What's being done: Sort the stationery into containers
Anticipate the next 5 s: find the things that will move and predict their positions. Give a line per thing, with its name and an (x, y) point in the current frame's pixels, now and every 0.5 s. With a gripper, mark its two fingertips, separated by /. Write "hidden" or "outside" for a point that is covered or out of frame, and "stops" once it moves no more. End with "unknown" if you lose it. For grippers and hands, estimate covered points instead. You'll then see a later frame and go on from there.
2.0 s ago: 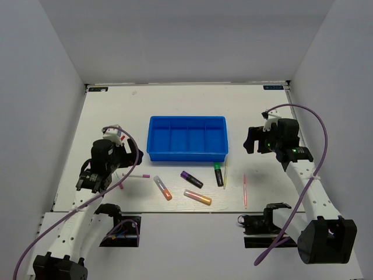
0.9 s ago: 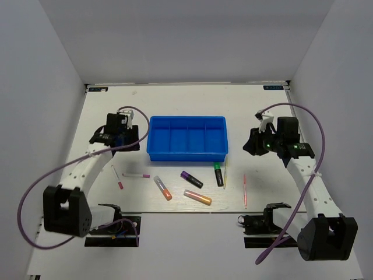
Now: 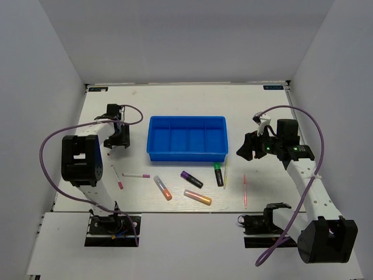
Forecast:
red-capped white marker: (116, 145) (116, 145) (117, 145) (120, 146) (123, 149) (124, 153) (126, 148) (136, 131) (150, 127) (162, 136) (166, 139)
robot's left gripper: (112, 148)/(125, 147) (110, 146)/(122, 145) (115, 146)/(123, 144) (120, 145)/(122, 145) (123, 147)/(125, 147) (125, 152)/(127, 152) (125, 148)/(127, 148) (135, 131)/(137, 131) (157, 123)/(159, 123) (163, 128)/(164, 128) (156, 128)/(166, 128)

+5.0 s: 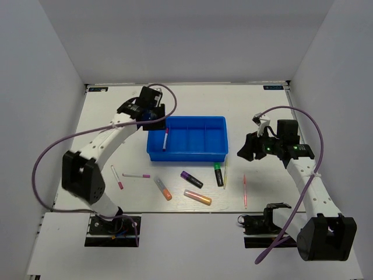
purple-capped white marker: (136, 176) (136, 176) (136, 176) (136, 176) (135, 177) (142, 151) (158, 125) (161, 131) (160, 140) stops
robot's left gripper: (155, 128)/(164, 128) (127, 169)/(132, 164) (129, 178)/(134, 171) (130, 180)/(135, 173) (132, 178)/(133, 176) (134, 146)/(135, 145) (160, 118)/(161, 118) (159, 124)/(163, 124) (147, 133)/(150, 133) (113, 179)/(119, 173) (118, 181)/(123, 177)

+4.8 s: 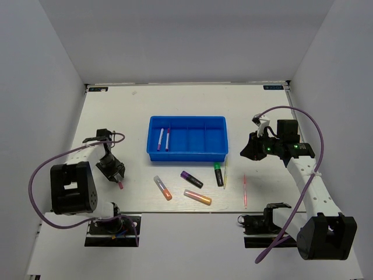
pink-capped white marker: (117, 177) (119, 175) (126, 162) (147, 136) (163, 130) (166, 139) stops
green-capped black highlighter: (219, 174) (219, 174) (219, 174) (219, 174) (219, 174) (219, 174) (219, 174) (219, 174) (219, 174) (217, 179) (214, 184)
thin yellow pen: (226, 172) (226, 172) (226, 172) (226, 172) (226, 172) (226, 172) (226, 172) (226, 172) (226, 172) (233, 174) (232, 173)
robot's left gripper: (117, 181)/(122, 177) (120, 179)/(122, 178) (127, 173)/(129, 172) (149, 133)/(151, 132) (160, 130)/(161, 130) (159, 130)/(160, 130) (139, 158)/(157, 160) (127, 172)/(146, 174) stops
robot's right gripper: (241, 153)/(242, 152) (241, 153)/(242, 153) (240, 154)/(243, 152) (239, 154)/(243, 153) (238, 155)/(244, 152) (238, 156)/(243, 153) (230, 164)/(234, 160) (215, 177)/(222, 169) (215, 177)/(222, 171) (215, 179)/(217, 176) (203, 167)/(203, 167)

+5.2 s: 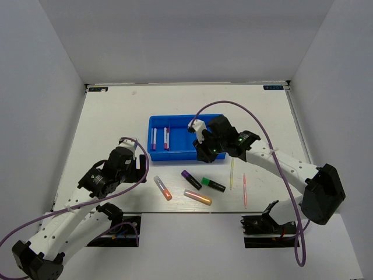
green-capped black highlighter: (213, 185) (213, 185) (213, 185) (213, 185) (214, 183) (201, 163) (179, 136) (181, 130) (177, 136) stops
robot's left gripper: (127, 172)/(145, 173) (127, 172)/(146, 174) (127, 172)/(146, 174) (127, 172)/(146, 173) (128, 172)/(146, 174) (128, 172)/(147, 174) (129, 171)/(147, 173) (129, 171)/(147, 173) (129, 171)/(147, 173) (135, 172)/(143, 173) (134, 173)/(150, 176)
robot's right gripper: (197, 159)/(198, 157) (209, 184)/(214, 175) (210, 188)/(213, 181) (207, 185)/(209, 180) (207, 185)/(209, 181) (194, 162)/(196, 157) (170, 131)/(173, 127) (176, 128)/(180, 126) (173, 131)/(178, 128) (184, 123)/(184, 123) (201, 182)/(205, 174)

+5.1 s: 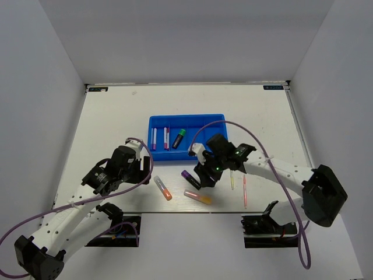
purple-capped black highlighter: (192, 180) (192, 179) (191, 179) (188, 176) (181, 162) (175, 135) (174, 132) (173, 140) stops
robot's left gripper: (134, 173)/(150, 176) (133, 173)/(150, 176) (133, 173)/(150, 175) (133, 172)/(150, 175) (134, 172)/(149, 175) (134, 173)/(149, 175) (136, 174)/(150, 176) (147, 179)/(150, 179) (151, 187)/(163, 182) (160, 188)/(168, 185) (163, 193)/(168, 191)
robot's right gripper: (201, 185)/(205, 177) (192, 188)/(198, 178) (189, 182)/(193, 176) (189, 182)/(191, 179) (176, 160)/(178, 156) (170, 129)/(174, 126) (175, 133)/(181, 129) (184, 135)/(186, 134) (215, 153)/(218, 151) (222, 155)/(226, 153) (221, 155)/(231, 149)

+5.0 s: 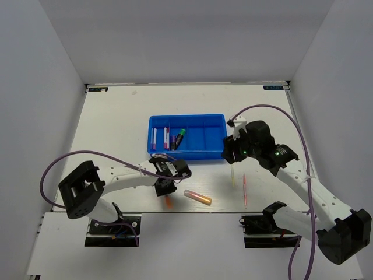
orange highlighter with clear cap: (166, 194) (191, 151) (197, 132) (196, 136) stops
yellow-orange highlighter: (198, 197) (198, 197) (198, 197) (198, 197) (198, 197) hidden hidden hidden (211, 128) (216, 135) (216, 135)
robot's left gripper: (164, 193)/(169, 191) (193, 138)/(198, 138) (193, 130)/(201, 130) (188, 131)/(191, 131) (136, 174)/(153, 174) (133, 180)/(150, 179) (132, 181)/(148, 180) (135, 181)/(151, 181) (141, 181)/(155, 182) (172, 176)/(174, 176) (225, 167)/(234, 170)
robot's right gripper: (222, 154)/(231, 149) (233, 151)/(233, 151) (225, 160)/(234, 152) (214, 182)/(217, 173) (205, 206)/(205, 194) (201, 199)/(202, 195) (200, 187)/(201, 183) (207, 133)/(210, 130) (210, 133)/(214, 130) (218, 132)/(218, 132) (256, 155)/(257, 155)

